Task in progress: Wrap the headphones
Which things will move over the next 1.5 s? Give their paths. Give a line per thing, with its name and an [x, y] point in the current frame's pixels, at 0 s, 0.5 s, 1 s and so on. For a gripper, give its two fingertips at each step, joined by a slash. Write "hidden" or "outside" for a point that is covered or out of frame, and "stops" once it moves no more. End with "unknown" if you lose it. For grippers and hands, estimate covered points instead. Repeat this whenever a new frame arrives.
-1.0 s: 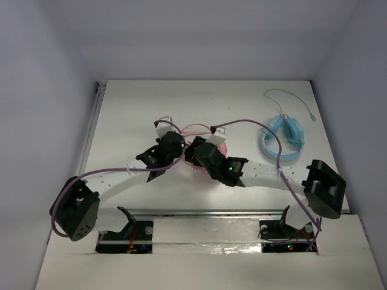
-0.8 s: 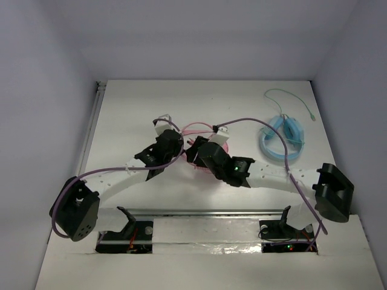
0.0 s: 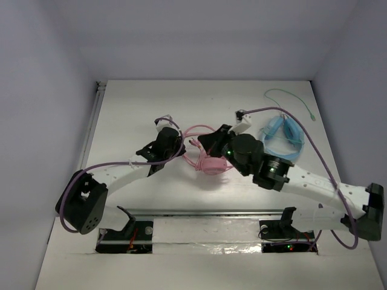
robot's left gripper: [181, 146]/[184, 145] [179, 146]/[181, 145] [173, 140]/[186, 135] [149, 122]/[168, 116]
robot's right gripper: [199, 135]/[199, 135] [219, 142]/[227, 143] [230, 137]/[248, 140] [280, 120]/[295, 128]

